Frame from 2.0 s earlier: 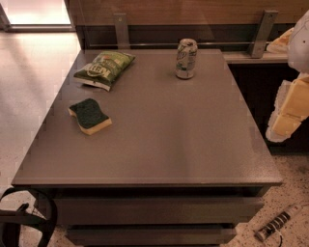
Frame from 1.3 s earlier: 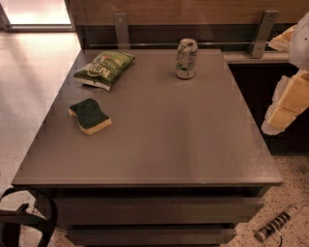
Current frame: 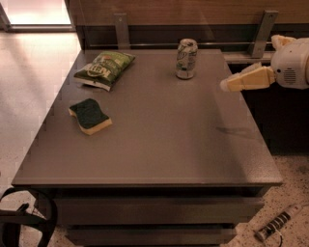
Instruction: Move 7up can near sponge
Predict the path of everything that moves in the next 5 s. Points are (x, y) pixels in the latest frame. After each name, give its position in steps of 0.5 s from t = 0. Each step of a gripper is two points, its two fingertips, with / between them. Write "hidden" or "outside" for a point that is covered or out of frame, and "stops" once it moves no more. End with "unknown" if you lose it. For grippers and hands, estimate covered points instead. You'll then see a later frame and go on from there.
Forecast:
robot gripper: (223, 86)/(274, 39) (220, 69)/(278, 30) (216, 66)/(272, 29) (207, 64)/(259, 31) (193, 63)/(239, 38) (180, 64)/(219, 41) (171, 66)/(208, 44) (170, 66)/(202, 46) (172, 60)/(190, 49) (173, 59)/(188, 48) (173, 58)/(186, 48)

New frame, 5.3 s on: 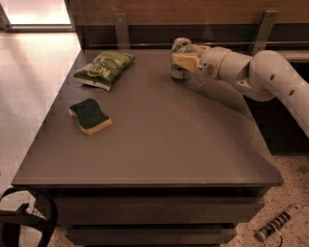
7up can: (181, 58) (186, 56) (183, 57) (168, 63) (150, 69) (141, 77) (136, 84) (132, 91) (124, 101) (116, 111) (113, 118)
robot gripper: (173, 57)/(185, 48) (178, 56)/(189, 46) (175, 56)/(186, 46) (158, 64)/(170, 49) (140, 72)/(151, 53) (132, 81)/(142, 61) (127, 87)/(136, 67) (122, 94)/(130, 73) (114, 105)/(122, 84) (106, 115)/(114, 94) (103, 123)/(111, 102)

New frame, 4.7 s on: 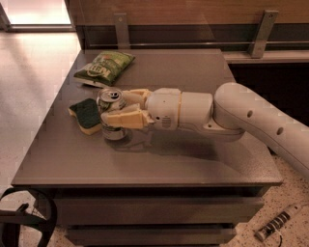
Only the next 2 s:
7up can: (113, 114) (112, 118) (112, 121) (111, 119) (110, 118)
robot gripper: (103, 119)/(112, 98) (103, 124)/(110, 103) (102, 125)/(109, 105) (100, 125)/(108, 103) (98, 124)/(107, 102)

